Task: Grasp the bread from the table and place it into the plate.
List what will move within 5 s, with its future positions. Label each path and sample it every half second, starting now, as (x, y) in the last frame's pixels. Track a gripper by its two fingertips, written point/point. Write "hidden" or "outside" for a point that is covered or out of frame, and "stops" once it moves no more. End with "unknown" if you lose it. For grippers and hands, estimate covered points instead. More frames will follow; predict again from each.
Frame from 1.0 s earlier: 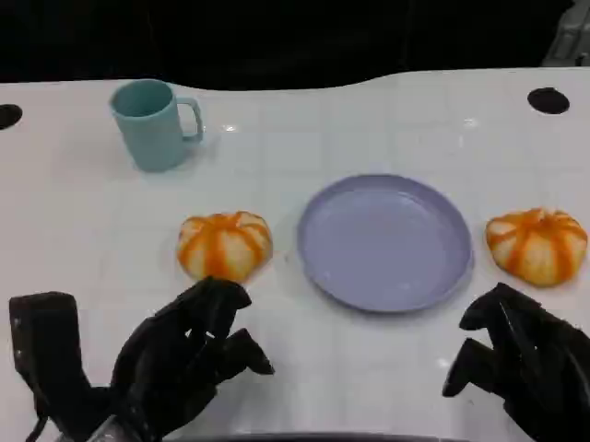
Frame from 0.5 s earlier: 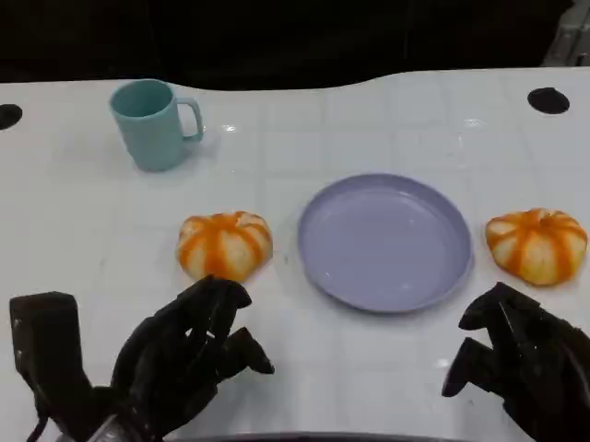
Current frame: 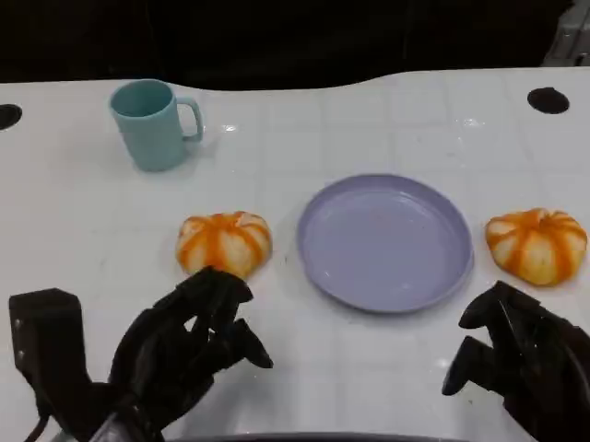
orange striped bread bun: (224, 247) (224, 247) (224, 247) (224, 247) (224, 247) (224, 247) (223, 247) (235, 227) (255, 194) (333, 147) (383, 186)
left gripper: (271, 366)/(252, 296) (278, 318)/(286, 256) (243, 318)/(260, 211) (214, 299)/(256, 188) (211, 291)/(253, 204) (218, 284)/(250, 208) (221, 278)/(248, 215) (234, 256)/(255, 201) (254, 223)/(269, 171) (328, 176)/(344, 124) (373, 215)/(399, 162)

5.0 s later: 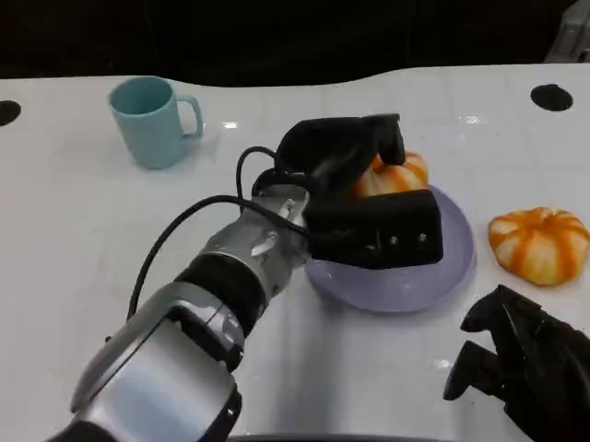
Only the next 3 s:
orange striped bread bun: (383, 186) (377, 220) (374, 250) (376, 257) stops
left gripper: (373, 215)/(399, 162) (371, 250)/(397, 189) (368, 264)/(402, 190) (397, 221)/(404, 152) (389, 194)/(389, 130) (324, 238)/(318, 171) (288, 299)/(264, 228)

